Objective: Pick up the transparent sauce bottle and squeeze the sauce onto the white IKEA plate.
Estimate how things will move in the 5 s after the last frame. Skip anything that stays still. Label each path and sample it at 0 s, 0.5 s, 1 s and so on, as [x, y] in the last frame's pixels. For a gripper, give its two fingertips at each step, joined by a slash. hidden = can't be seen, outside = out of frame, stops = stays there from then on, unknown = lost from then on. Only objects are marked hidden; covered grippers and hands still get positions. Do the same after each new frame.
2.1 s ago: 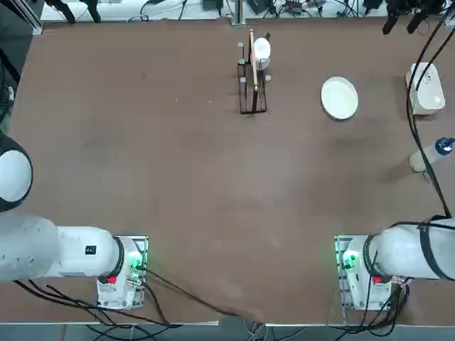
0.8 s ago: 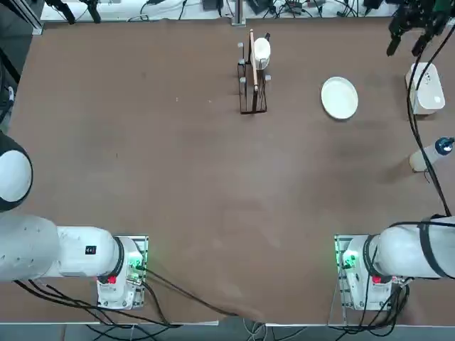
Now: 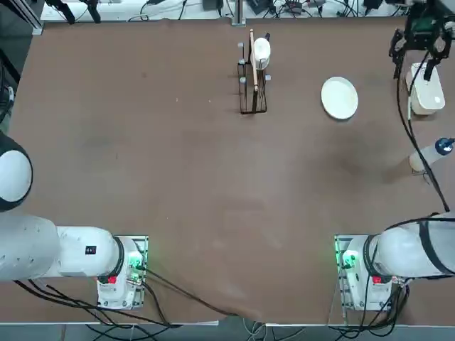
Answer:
transparent sauce bottle with blue cap: [431, 154] [431, 154] [431, 154] [431, 154] [431, 154] [431, 154] [431, 154] [431, 154] [430, 155] [430, 147] [431, 129]
right gripper: [396, 78]/[427, 80] [398, 91]/[422, 93] [413, 115]/[427, 114] [423, 140]/[431, 127] [428, 152]/[435, 135] [425, 157]/[433, 139] [429, 161]/[436, 143] [433, 166]/[440, 147] [434, 168]/[439, 150] [434, 157]/[437, 141] [437, 139]/[439, 124]

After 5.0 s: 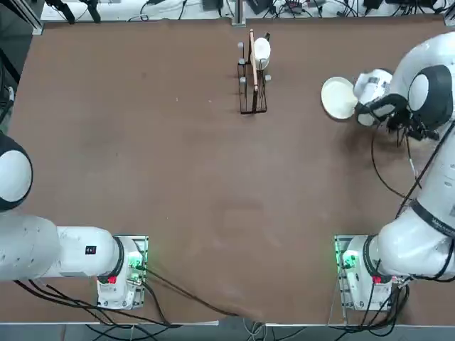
transparent sauce bottle with blue cap: [431, 129] hidden [400, 75] [370, 74] [343, 75] [325, 76] [318, 75] [316, 80] [319, 86] [322, 85] [326, 81]
right gripper: [437, 139]/[439, 124] [423, 96]/[425, 84] [408, 79]/[406, 68] [380, 78]/[374, 67] [351, 84]/[343, 69] [331, 88]/[320, 69] [320, 88]/[312, 68] [316, 94]/[310, 74] [317, 100]/[311, 77] [318, 98]/[313, 75] [322, 93]/[317, 71]

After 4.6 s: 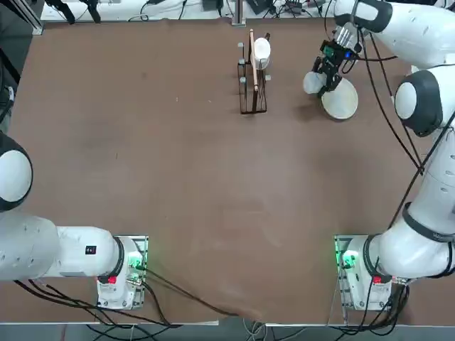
transparent sauce bottle with blue cap: [323, 85] [327, 80] [334, 78] [339, 81] [343, 84] [348, 87] [344, 87] [338, 88] [330, 85] [329, 78] [332, 74]
right gripper: [318, 97]/[314, 74] [323, 92]/[318, 70] [330, 90]/[325, 67] [334, 93]/[329, 71] [339, 97]/[333, 74] [343, 100]/[337, 77] [338, 101]/[334, 76] [331, 103]/[328, 78] [320, 98]/[320, 73] [319, 89]/[318, 66] [322, 85]/[322, 62]

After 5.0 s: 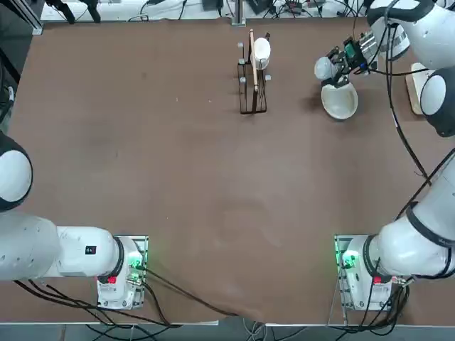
transparent sauce bottle with blue cap: [332, 74] [334, 78] [334, 81] [331, 79] [328, 72] [325, 71] [328, 74] [338, 76] [363, 83] hidden hidden
right gripper: [322, 85]/[322, 62] [327, 90]/[325, 67] [328, 94]/[326, 71] [327, 93]/[323, 70] [326, 85]/[321, 64] [326, 84]/[320, 63] [333, 86]/[325, 67] [346, 87]/[337, 70] [374, 95]/[367, 76] [388, 108]/[386, 90] [405, 125]/[406, 108]

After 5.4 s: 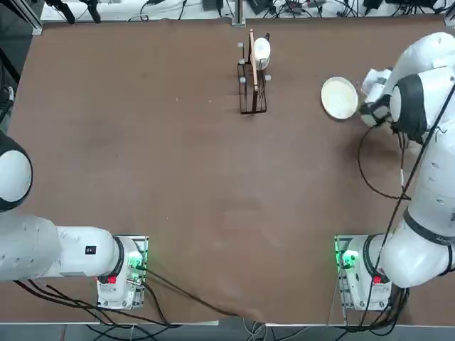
right gripper: [422, 146]/[425, 129] [434, 167]/[438, 150] [439, 176]/[444, 159] [440, 179]/[445, 161] [439, 180]/[446, 160] [438, 181]/[446, 158] [435, 181]/[445, 158] [432, 182]/[441, 159] [429, 181]/[438, 159] [426, 179]/[435, 157] [422, 173]/[431, 152]

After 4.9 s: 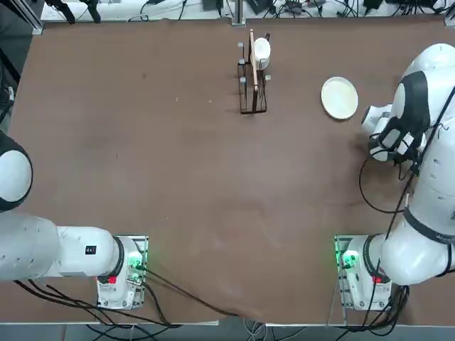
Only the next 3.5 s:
right gripper: [423, 176]/[432, 155] [419, 165]/[429, 145] [403, 133]/[414, 117] [391, 108]/[404, 96] [385, 95]/[393, 83] [378, 77]/[387, 71] [370, 49]/[388, 54] [366, 36]/[389, 45]

